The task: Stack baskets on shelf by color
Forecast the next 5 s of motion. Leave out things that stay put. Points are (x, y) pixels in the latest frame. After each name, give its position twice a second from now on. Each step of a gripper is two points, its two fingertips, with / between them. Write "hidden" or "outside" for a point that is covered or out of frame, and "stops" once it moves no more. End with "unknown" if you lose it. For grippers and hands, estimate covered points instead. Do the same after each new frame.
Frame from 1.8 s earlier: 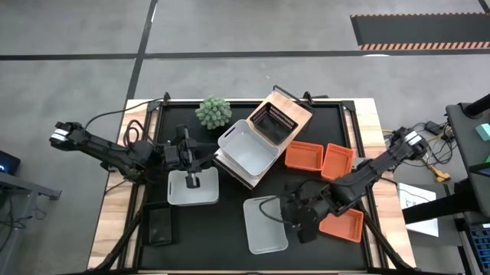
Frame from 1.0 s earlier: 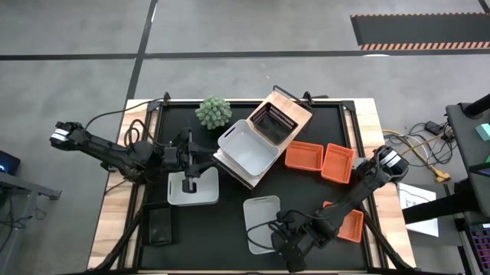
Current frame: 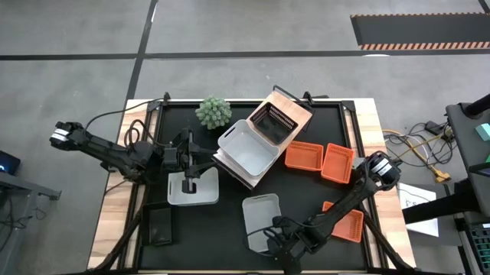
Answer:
white plastic basket: (264, 223) (264, 230) (264, 220) (264, 182) (256, 144) (250, 140) (247, 140) (246, 142) (246, 143) stops
right gripper: (276, 242)/(279, 241) (284, 239)/(286, 237) (289, 226)/(290, 224) (291, 197)/(292, 195) (285, 155)/(286, 153) (275, 145)/(277, 143) (270, 142)/(272, 140) stops

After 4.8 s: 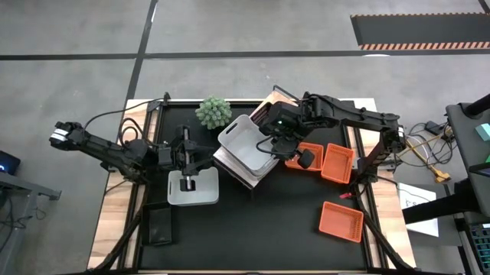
right gripper: (270, 144)/(272, 142) (270, 146)/(273, 142) (270, 147)/(274, 142) (270, 148)/(276, 141) (270, 148)/(277, 139) (280, 152)/(286, 143) (293, 160)/(296, 149) (302, 166)/(301, 154) (305, 167)/(303, 155) (314, 163)/(313, 151) (313, 162)/(313, 154)

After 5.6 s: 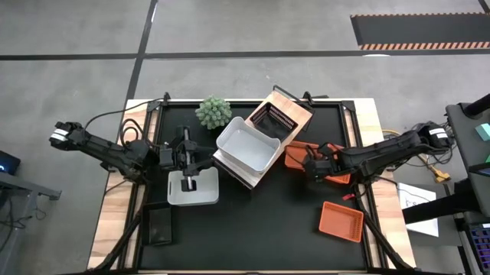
orange plastic basket: (304, 156) (303, 159) (305, 167) (303, 145) (301, 123) (299, 101) (295, 98) (290, 97) (287, 101) (287, 105) (288, 105)
left gripper: (215, 160)/(214, 150) (215, 160)/(214, 150) (216, 160)/(215, 150) (222, 166)/(222, 155) (228, 171)/(229, 160) (234, 176)/(236, 166) stops
right gripper: (312, 162)/(313, 158) (312, 164)/(313, 162) (315, 167)/(315, 165) (312, 149)/(313, 147) (309, 132)/(310, 129) (306, 114)/(308, 112) (302, 108)/(303, 106) (297, 107)/(299, 105) (295, 110)/(298, 105) (292, 109)/(298, 102) (291, 108)/(297, 99)

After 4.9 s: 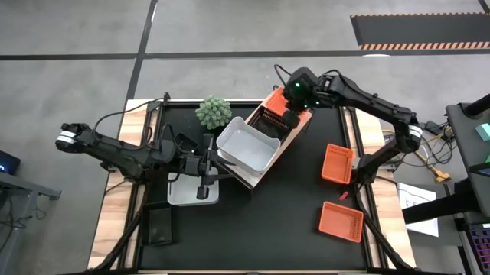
left gripper: (234, 176)/(236, 165) (234, 176)/(236, 165) (222, 154)/(220, 144) (208, 154)/(207, 143) (194, 158)/(195, 147) (186, 161)/(188, 149) (183, 162)/(185, 150) (180, 162)/(183, 150) (181, 161)/(183, 152) (181, 159)/(183, 156) (180, 154)/(181, 152)
right gripper: (290, 106)/(297, 98) (293, 115)/(299, 106) (311, 158)/(312, 146) (313, 175)/(312, 162) (311, 185)/(310, 172) (310, 189)/(309, 176) stops

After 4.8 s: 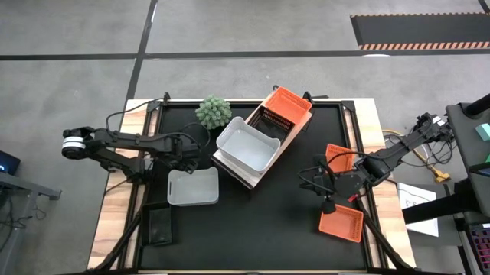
black plastic basket: (191, 150) (188, 139) (184, 129) (207, 111) (237, 140) (255, 172) (265, 183) (273, 193) (274, 199) (274, 197) (271, 187)
left gripper: (181, 159)/(182, 157) (179, 147)/(180, 145) (177, 135)/(177, 133) (197, 124)/(196, 122) (222, 155)/(222, 152) (238, 184)/(239, 182) (248, 195)/(248, 193) (256, 204)/(256, 202) (258, 210)/(259, 207) (258, 214)/(262, 204) (255, 217)/(262, 203)
right gripper: (310, 189)/(309, 176) (310, 189)/(309, 176) (310, 189)/(309, 176) (307, 189)/(305, 176) (311, 190)/(309, 176) (310, 194)/(307, 179) (301, 200)/(298, 183) (292, 206)/(288, 187) (282, 211)/(277, 193) (280, 203)/(279, 198) (281, 192)/(280, 188)

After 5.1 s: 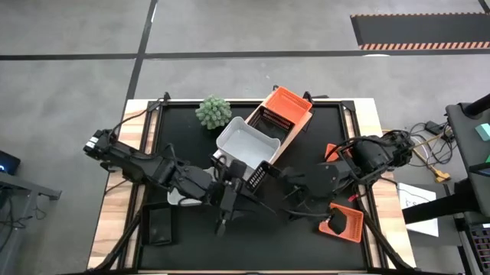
black plastic basket: (270, 186) (275, 155) (283, 126) (279, 108) (275, 108) (273, 114) (272, 117) (271, 118) (270, 119) stops
left gripper: (255, 218)/(262, 203) (247, 206)/(253, 194) (253, 217)/(261, 204) (256, 215)/(252, 200) stops
right gripper: (281, 189)/(280, 186) (287, 164)/(287, 161) (296, 129)/(297, 126) (292, 113)/(293, 111) (288, 115)/(289, 112) (286, 120)/(287, 118) (284, 123)/(285, 120) (283, 125)/(285, 122) (281, 125)/(283, 122) (279, 128)/(284, 122) (279, 129)/(285, 122)

